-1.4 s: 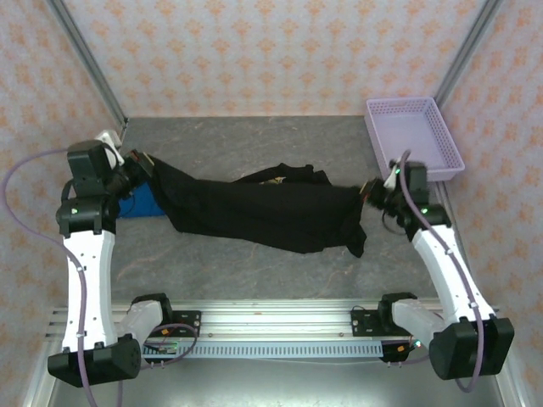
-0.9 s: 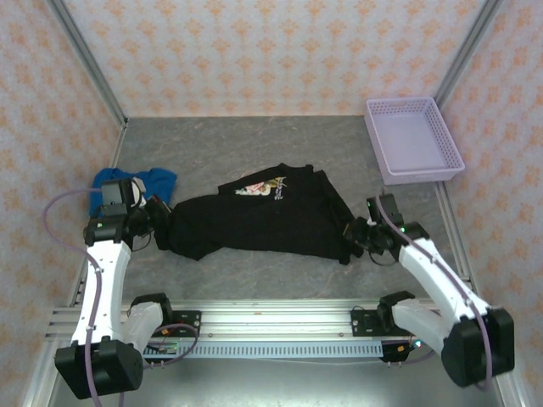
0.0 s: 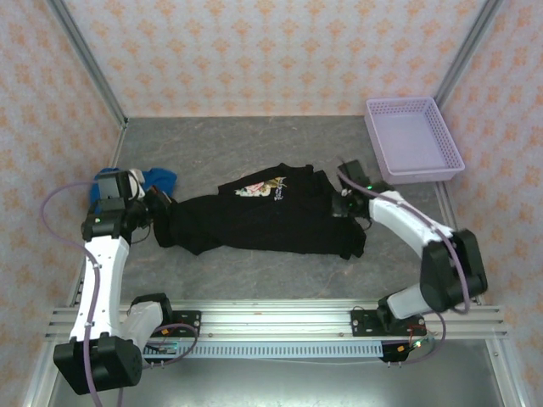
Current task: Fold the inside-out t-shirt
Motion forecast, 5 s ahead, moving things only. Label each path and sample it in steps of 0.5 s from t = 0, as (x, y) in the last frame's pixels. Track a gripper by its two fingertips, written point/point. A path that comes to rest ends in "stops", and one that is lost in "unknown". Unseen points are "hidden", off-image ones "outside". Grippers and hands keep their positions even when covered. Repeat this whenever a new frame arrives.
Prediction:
black t-shirt: (265, 216) (266, 204) (268, 192) (270, 180) (271, 176) (269, 182) (264, 195) (261, 197) (259, 199) (259, 198) (256, 195)
robot's left gripper: (165, 200)/(165, 200) (84, 121)/(84, 121) (25, 82)/(25, 82) (75, 48)/(75, 48) outside (26, 62)/(26, 62) (151, 54)/(151, 54) (159, 92)/(176, 83) (214, 207)/(232, 201) (221, 225)/(239, 221) (194, 219)/(209, 211)
robot's right gripper: (342, 207)/(343, 207) (461, 126)/(461, 126) (501, 138)/(501, 138) (434, 94)/(435, 94) (492, 102)/(492, 102) (480, 110)/(480, 110) (386, 81)/(386, 81) (354, 101)/(368, 104) (351, 223)/(368, 225) (358, 227)/(365, 228) (352, 201)/(352, 201)

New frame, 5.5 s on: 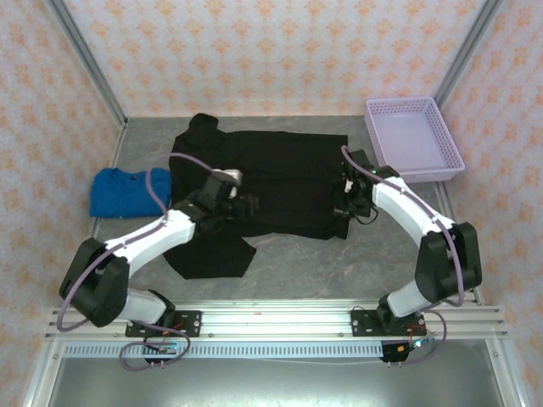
robot's left gripper: (233, 202)/(252, 202) (308, 221)/(318, 232) (304, 222)/(304, 222) (305, 223)/(305, 223) (305, 221)/(305, 221) (306, 221)/(306, 221) (300, 224)/(300, 224) stops
robot's right gripper: (341, 212)/(341, 212) (349, 211)/(350, 211) (346, 222)/(360, 226) (331, 232)/(339, 234) (354, 217)/(354, 217) (352, 205)/(354, 206) (337, 223)/(351, 224) (326, 232)/(334, 233) (339, 230)/(339, 230) (357, 199)/(357, 199) (326, 229)/(337, 231)

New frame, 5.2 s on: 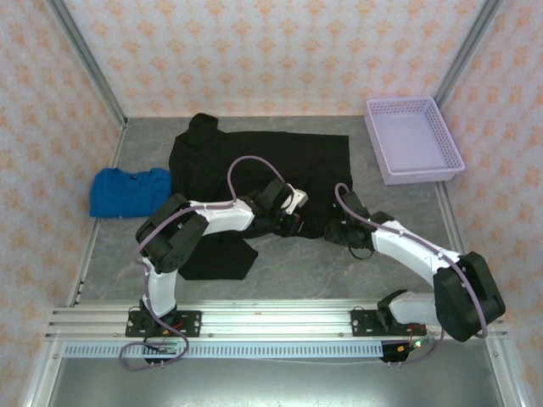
black t-shirt: (252, 192) (252, 192) (252, 192) (252, 192) (252, 192) (256, 180) (259, 179) (262, 184) (265, 189) (261, 199) (257, 206)
robot's left gripper: (300, 225)/(300, 225) (300, 226)/(300, 226) (301, 226)/(301, 226) (262, 233)/(278, 242) (226, 267)/(243, 277) (232, 236)/(232, 236) (86, 130)/(86, 130) (100, 66)/(100, 66) (166, 59)/(171, 60) (176, 108)/(200, 105) (196, 221)/(218, 216)
robot's right gripper: (332, 233)/(345, 236) (330, 236)/(344, 240) (344, 235)/(344, 235) (347, 219)/(347, 219) (345, 217)/(345, 217) (360, 195)/(360, 195) (428, 128)/(428, 128) (459, 117)/(459, 117) (361, 91)/(364, 91) (345, 133)/(361, 134) (361, 228)/(379, 233)

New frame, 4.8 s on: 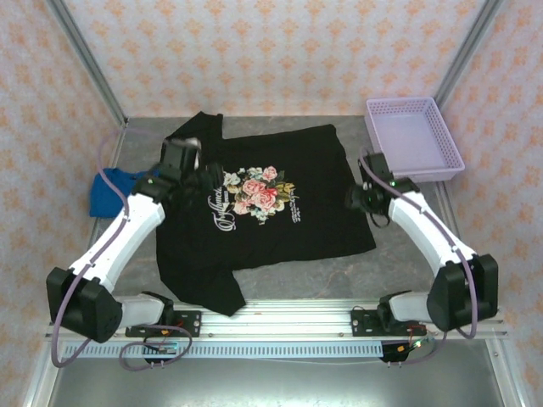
black t-shirt: (257, 206) (257, 205) (258, 203) (262, 196) (266, 190) stops
robot's left gripper: (194, 177)/(217, 173) (210, 221)/(230, 216) (219, 211)/(238, 207) (243, 188)/(262, 186) (227, 230)/(250, 233) (190, 267)/(201, 264) (199, 274)/(210, 272) (202, 272)/(211, 271) (204, 270)/(204, 270) (191, 253)/(191, 253) (177, 243)/(177, 243)
robot's right gripper: (354, 200)/(372, 203) (367, 235)/(384, 244) (372, 241)/(374, 242) (385, 234)/(385, 234) (382, 232)/(382, 232) (379, 232)/(380, 232) (379, 232)/(379, 232) (379, 232)/(379, 232) (380, 231)/(380, 231) (389, 222)/(389, 222) (391, 219)/(391, 219)

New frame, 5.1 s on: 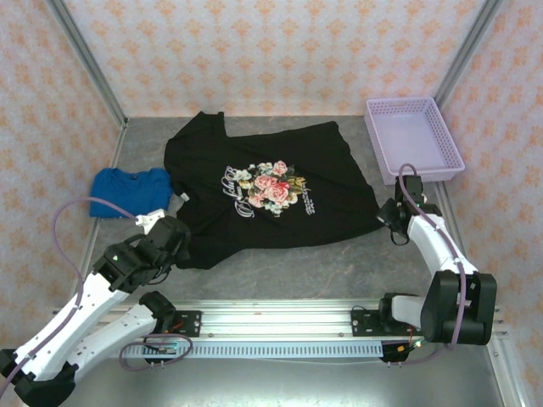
black t-shirt: (263, 188) (266, 186) (270, 184) (277, 197) (279, 195) (259, 137) (270, 180) (277, 207) (267, 204) (270, 202) (271, 202)
robot's left gripper: (176, 244)/(176, 244) (189, 242)/(189, 242) (108, 145)/(108, 145) (34, 87)/(34, 87) (134, 38)/(134, 38) (36, 59)/(36, 59) (27, 65)/(27, 65) (168, 69)/(168, 69) (184, 106)/(200, 101) (183, 149)/(202, 140) (202, 186)/(220, 179)
robot's right gripper: (391, 219)/(391, 219) (383, 211)/(383, 211) (440, 136)/(440, 136) (514, 136)/(514, 136) (455, 92)/(455, 92) (496, 95)/(496, 95) (508, 113)/(508, 113) (385, 96)/(385, 96) (341, 115)/(350, 119) (345, 176)/(358, 179) (360, 207)/(371, 211)

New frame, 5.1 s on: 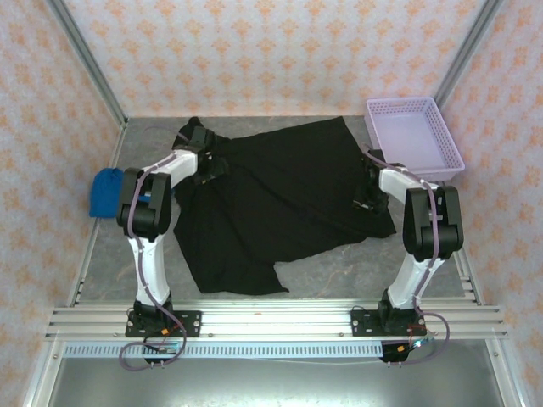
black t-shirt: (271, 202) (277, 187) (277, 187) (277, 187) (277, 186) stops
robot's left gripper: (205, 179)/(223, 173) (217, 152)/(234, 148) (198, 153)/(220, 146) (181, 200)/(203, 192) (179, 213)/(201, 204) (194, 235)/(213, 230) (229, 237)/(244, 240) (238, 228)/(252, 233) (241, 224)/(244, 225) (229, 243)/(234, 244) (233, 248)/(246, 252)
robot's right gripper: (361, 206)/(372, 211) (359, 206)/(369, 211) (315, 200)/(330, 201) (253, 265)/(269, 259) (237, 251)/(237, 251) (235, 220)/(236, 220) (253, 211)/(253, 211) (253, 209)/(253, 209) (256, 211)/(256, 211) stops

